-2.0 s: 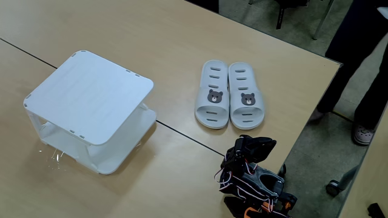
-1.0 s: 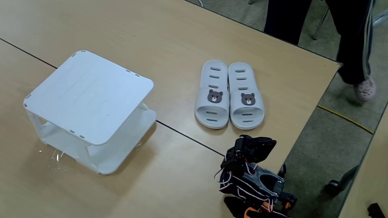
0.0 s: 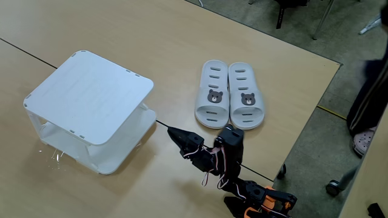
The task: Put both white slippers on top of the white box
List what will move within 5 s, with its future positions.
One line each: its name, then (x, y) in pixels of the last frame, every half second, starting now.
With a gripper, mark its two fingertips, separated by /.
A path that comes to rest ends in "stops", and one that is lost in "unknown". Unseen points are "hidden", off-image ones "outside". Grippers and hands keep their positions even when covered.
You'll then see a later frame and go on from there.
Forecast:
white slipper with bear face: (213, 94) (213, 94) (213, 94) (213, 94) (213, 94) (213, 93) (213, 93) (215, 65) (186, 46) (127, 83) (101, 116)
black robot gripper: (168, 127)/(168, 131) (187, 121)/(186, 128) (205, 115)/(203, 125) (216, 108)/(214, 120) (215, 101)/(213, 113) (216, 94)/(215, 107) (218, 87)/(216, 100) (222, 58)/(220, 70) (197, 39)/(195, 51) (140, 70)/(140, 78) (112, 95)/(114, 102)

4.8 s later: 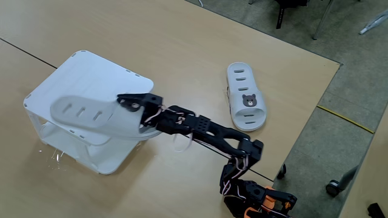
white slipper with bear face: (106, 117) (95, 115) (83, 112) (75, 110) (80, 114) stops
black robot gripper: (117, 96)/(119, 102) (104, 94)/(107, 103) (90, 91)/(96, 104) (81, 91)/(88, 107) (89, 97)/(97, 114) (101, 97)/(106, 117) (126, 94)/(127, 110) (180, 78)/(177, 84) (217, 77)/(213, 80) (227, 99)/(224, 109) (240, 112)/(238, 125)

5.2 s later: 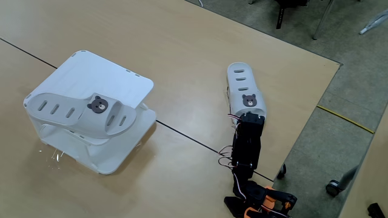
white slipper with bear face: (246, 97) (246, 97) (245, 95) (250, 67) (245, 35) (167, 43) (116, 59) (106, 67) (110, 71) (113, 75) (113, 74)
black robot gripper: (249, 112)/(246, 123) (250, 97)/(247, 111) (248, 88)/(247, 101) (252, 55)/(250, 65) (244, 25)/(243, 35) (167, 33)/(169, 43) (118, 50)/(121, 59) (108, 58)/(111, 68) (107, 61)/(113, 73) (107, 65)/(114, 79) (111, 74)/(117, 87)

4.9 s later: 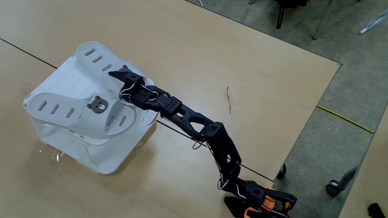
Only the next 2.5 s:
black robot gripper: (109, 73)/(115, 86) (116, 76)/(121, 90) (132, 60)/(132, 66) (190, 51)/(185, 51) (235, 97)/(229, 96) (269, 137)/(264, 135)

